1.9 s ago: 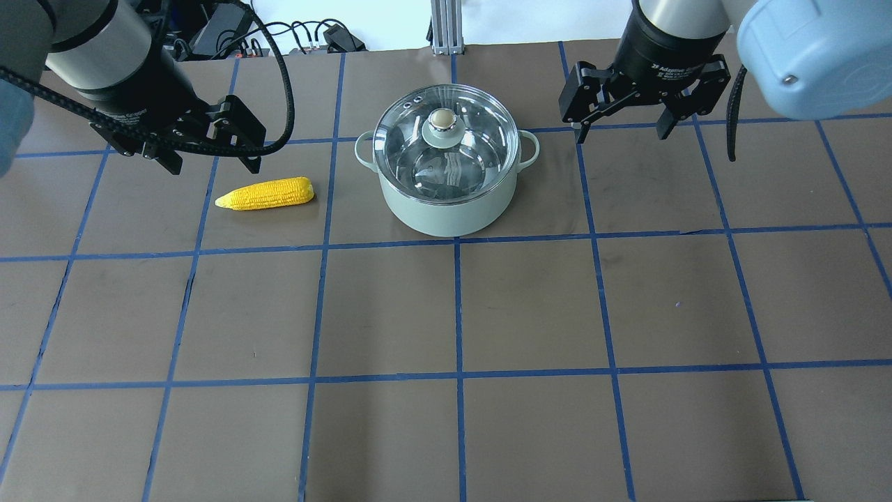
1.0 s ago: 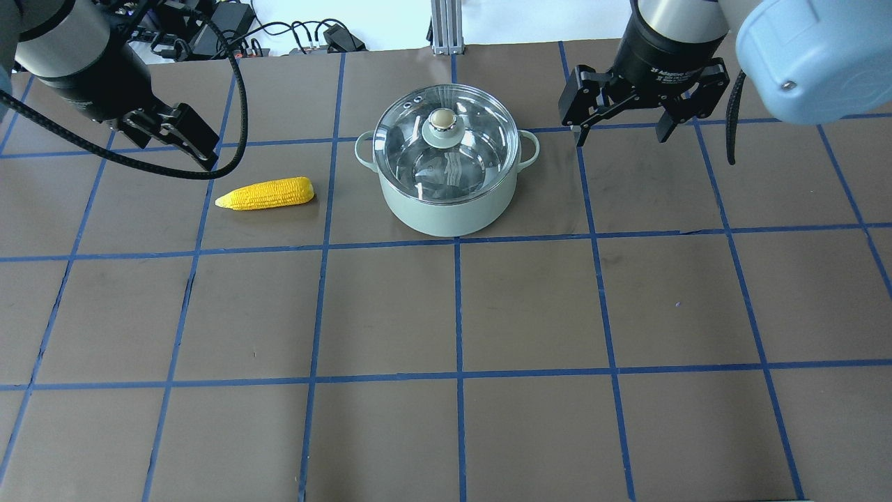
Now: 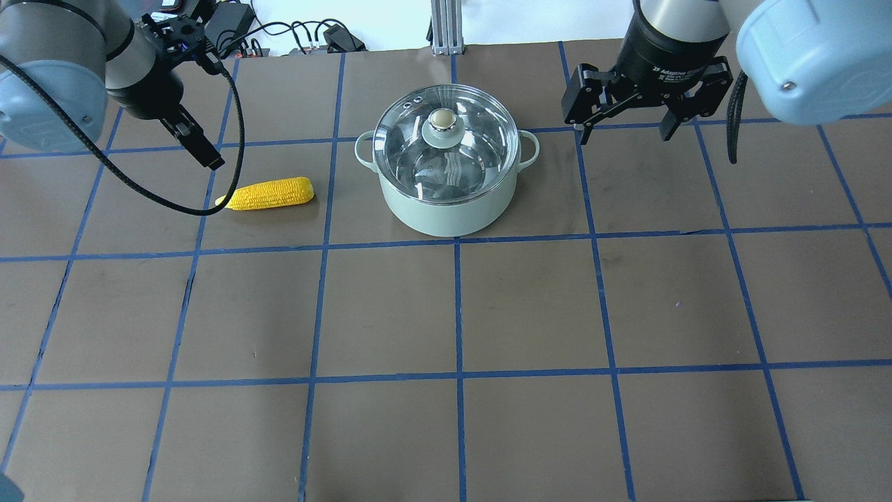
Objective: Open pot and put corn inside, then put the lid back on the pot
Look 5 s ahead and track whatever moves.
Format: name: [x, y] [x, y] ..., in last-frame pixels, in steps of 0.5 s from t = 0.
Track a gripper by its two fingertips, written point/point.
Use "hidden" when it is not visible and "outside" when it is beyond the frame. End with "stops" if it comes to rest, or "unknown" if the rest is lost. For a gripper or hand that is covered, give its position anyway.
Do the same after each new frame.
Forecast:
yellow corn cob: [266, 194] [266, 194] [266, 194] [266, 194] [266, 194] [266, 194] [265, 195] [265, 195] [245, 179] [229, 152] [293, 105]
glass pot lid: [446, 142] [446, 142] [446, 142] [446, 142] [446, 142] [446, 142] [446, 142] [446, 142] [446, 131] [473, 118] [568, 128]
robot's left gripper: [195, 132]/[224, 169] [228, 153]/[246, 188] [242, 156]/[254, 192] [252, 167]/[259, 203] [255, 173]/[261, 208] [258, 178]/[264, 213] [260, 181]/[265, 215] [260, 187]/[264, 212] [243, 178]/[246, 195] [223, 140]/[227, 155] [288, 95]/[294, 112]
robot's right gripper: [584, 139]/[659, 136] [585, 134]/[659, 129] [561, 89]/[629, 82] [470, 106]/[529, 105] [434, 114]/[489, 116] [423, 118]/[476, 119] [418, 126]/[470, 125] [428, 130]/[457, 130] [427, 117]/[457, 116] [467, 93]/[501, 91] [553, 107]/[593, 103]

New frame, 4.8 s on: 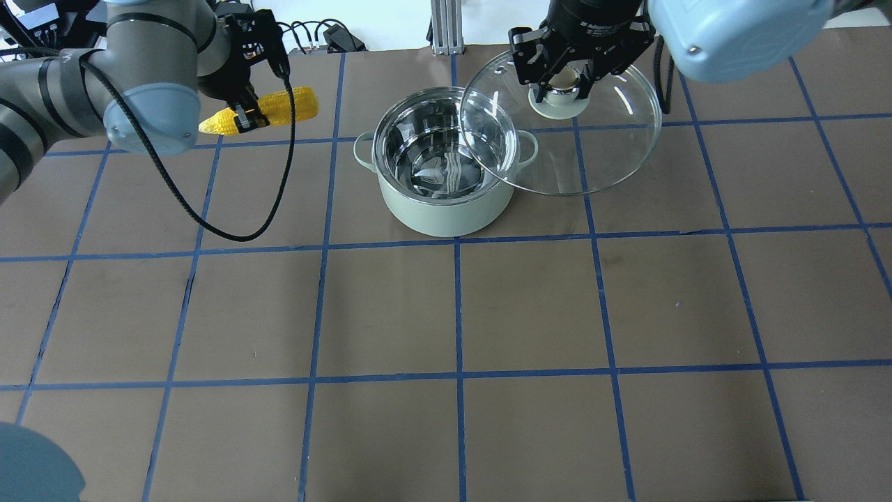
yellow corn cob: [261, 112] [365, 92] [391, 106] [417, 119] [442, 135] [451, 165] stops
glass pot lid: [560, 121] [585, 142] [589, 142] [592, 141] [595, 141] [591, 136] [555, 113] [493, 123] [446, 131] stops
robot's left gripper: [260, 107]/[265, 124] [358, 89]/[365, 106] [426, 111]/[431, 128] [434, 127]/[439, 142] [426, 110]/[448, 149] [365, 75]/[398, 119] [260, 79]/[306, 108] [218, 114]/[276, 127] [195, 147]/[261, 154] [194, 158]/[261, 162] [197, 162]/[264, 165]
robot's right gripper: [538, 97]/[576, 93] [563, 118]/[603, 114] [568, 119]/[607, 114] [573, 118]/[612, 113] [574, 118]/[613, 113] [573, 114]/[612, 109] [538, 85]/[576, 82] [452, 90]/[485, 91] [431, 115]/[461, 116] [437, 118]/[466, 122] [430, 120]/[459, 125]

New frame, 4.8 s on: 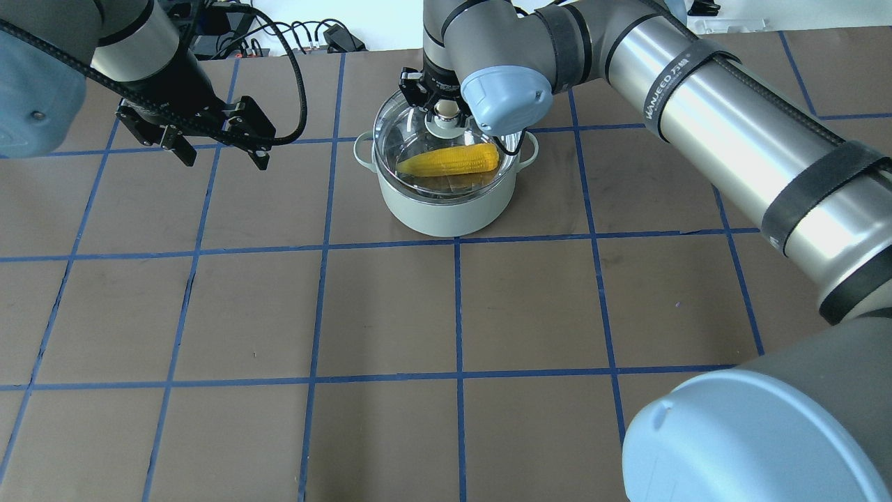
robot's right gripper: [434, 117]/[462, 122] [424, 122]/[453, 127] [425, 120]/[454, 124] [428, 124]/[456, 127] [428, 125]/[457, 128] [431, 125]/[459, 128] [431, 127]/[459, 129] [422, 125]/[466, 130] [430, 108]/[487, 115] [543, 102]/[613, 107] [595, 142]/[675, 144]

